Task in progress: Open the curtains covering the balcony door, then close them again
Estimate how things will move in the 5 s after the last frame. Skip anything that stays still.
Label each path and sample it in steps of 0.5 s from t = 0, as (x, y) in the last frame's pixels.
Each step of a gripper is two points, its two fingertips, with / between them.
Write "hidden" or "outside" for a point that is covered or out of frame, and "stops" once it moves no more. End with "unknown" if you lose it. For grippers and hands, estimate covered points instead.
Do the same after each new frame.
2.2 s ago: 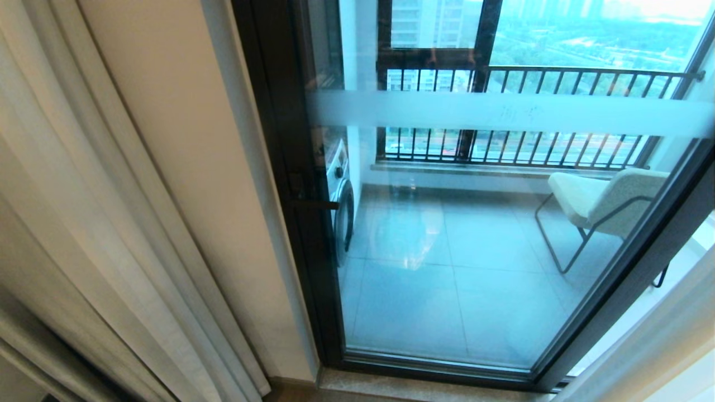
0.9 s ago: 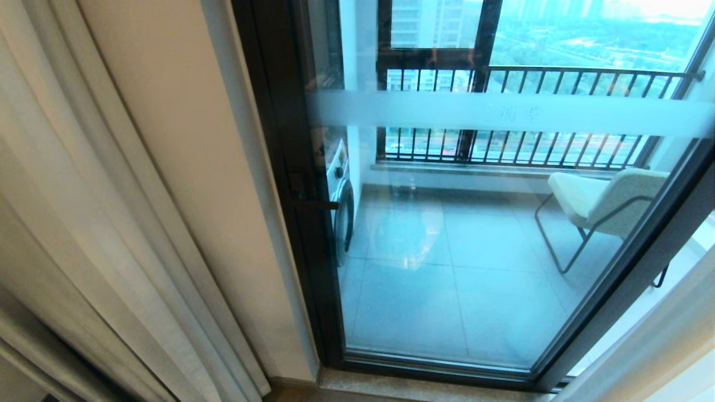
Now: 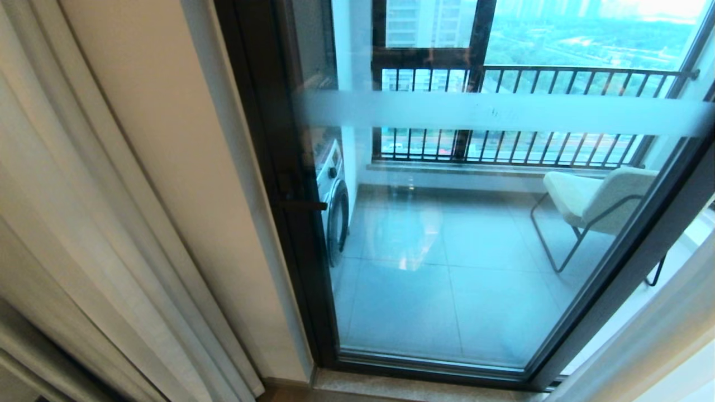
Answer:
white sheer curtain: (661, 341) (651, 320) (640, 289) (625, 261) (608, 233) (568, 215) (526, 199) (498, 189) (487, 188) stops

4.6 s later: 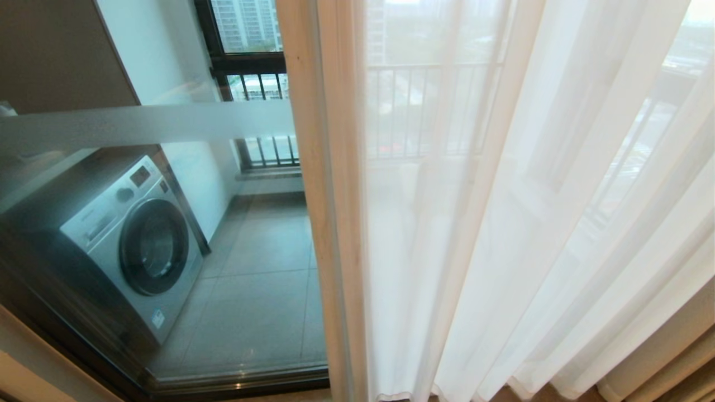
robot's right gripper: outside outside outside (611, 151)/(612, 150) (496, 118)/(509, 103) (410, 125)/(433, 100) (339, 133)/(374, 108) (294, 135)/(340, 122) (285, 128)/(336, 124) (287, 130)/(346, 123) (282, 123)/(345, 117)

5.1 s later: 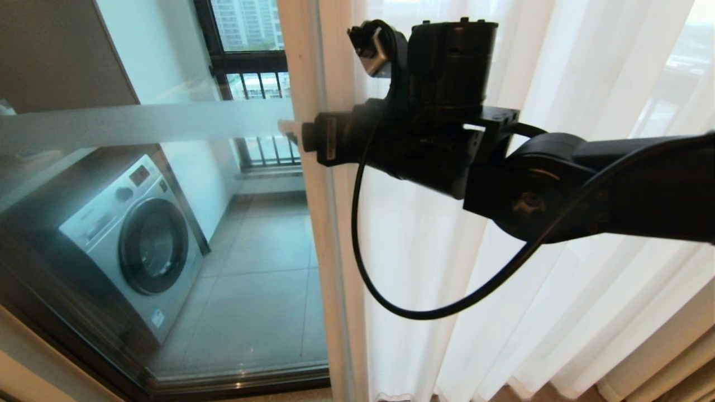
white sheer curtain: (486, 188) (489, 188) (491, 188) (494, 188) (498, 188) (503, 188) (518, 190) (538, 193) (561, 197) (586, 200) (603, 202)
robot's right gripper: (280, 115)/(344, 110) (278, 109)/(343, 98) (283, 110)/(347, 97) (305, 98)/(339, 91) (333, 74)/(335, 74) (352, 45)/(354, 45) (398, 20)/(401, 20) (464, 10)/(466, 10) (536, 6)/(538, 6) (623, 16)/(626, 16) (697, 25)/(700, 26)

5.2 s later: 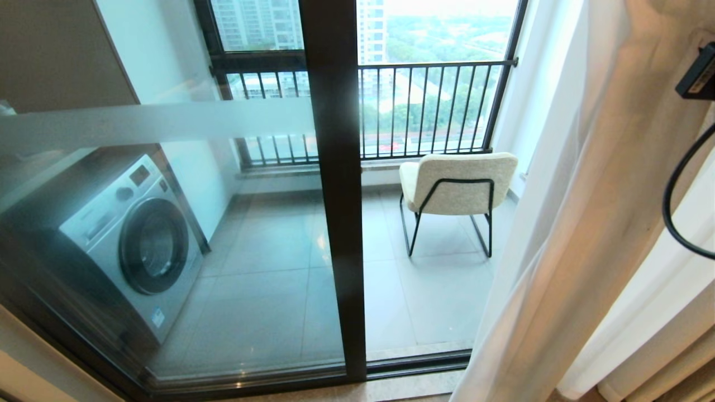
white sheer curtain: (609, 203) (603, 201) (596, 199) (591, 198) (588, 197) (587, 197) (585, 196) (574, 193) (550, 187) (527, 186) (518, 184)
robot's right gripper: (705, 22)/(707, 23) (714, 21)/outside (712, 23)/(714, 23) (708, 30)/(711, 30) (705, 33)/(708, 33) (702, 36)/(705, 36) (701, 39)/(704, 39) (702, 39)/(705, 39) (703, 39)/(706, 39) (703, 36)/(706, 36) (697, 38)/(700, 38)

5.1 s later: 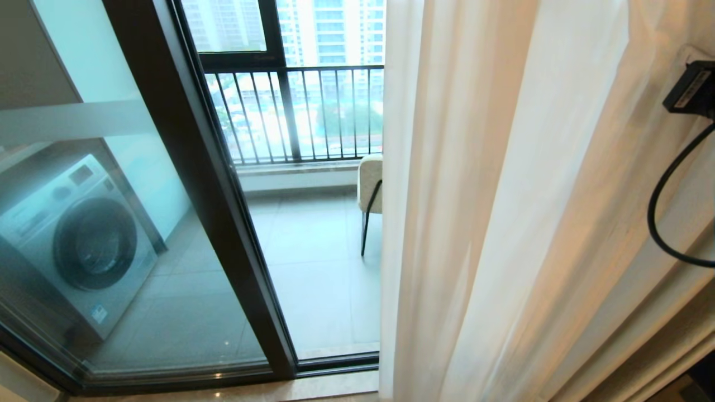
white sheer curtain: (516, 183) (507, 182) (502, 181) (496, 179) (504, 181) (512, 179) (514, 179) (510, 176) (512, 175) (535, 182) (566, 198)
robot's right gripper: (696, 39)/(699, 39) (697, 38)/(700, 38) (697, 37)/(700, 37) (698, 38)/(700, 38) (700, 35)/(703, 36) (704, 32)/(706, 32) (698, 33)/(701, 34) outside outside stops

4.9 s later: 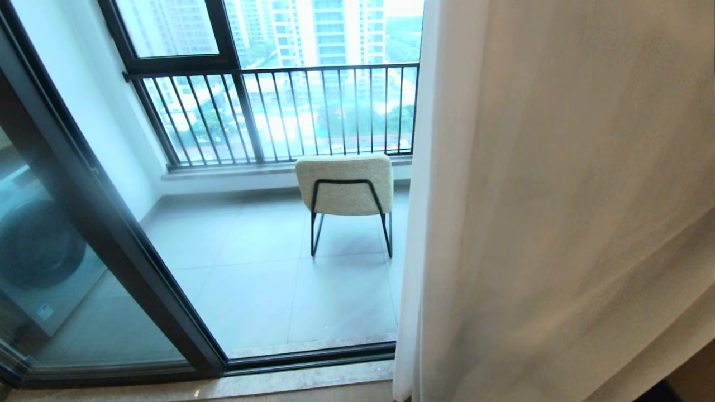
white sheer curtain: (561, 195) (580, 205) (588, 206) (593, 206) (588, 203) (570, 192) (548, 187) (551, 182) (568, 181) (567, 182) (562, 182)
robot's right gripper: outside outside outside outside outside outside (636, 42)/(637, 41) (635, 46)/(636, 45) (662, 72)/(664, 71) (682, 59)/(700, 52) (687, 86)/(714, 74)

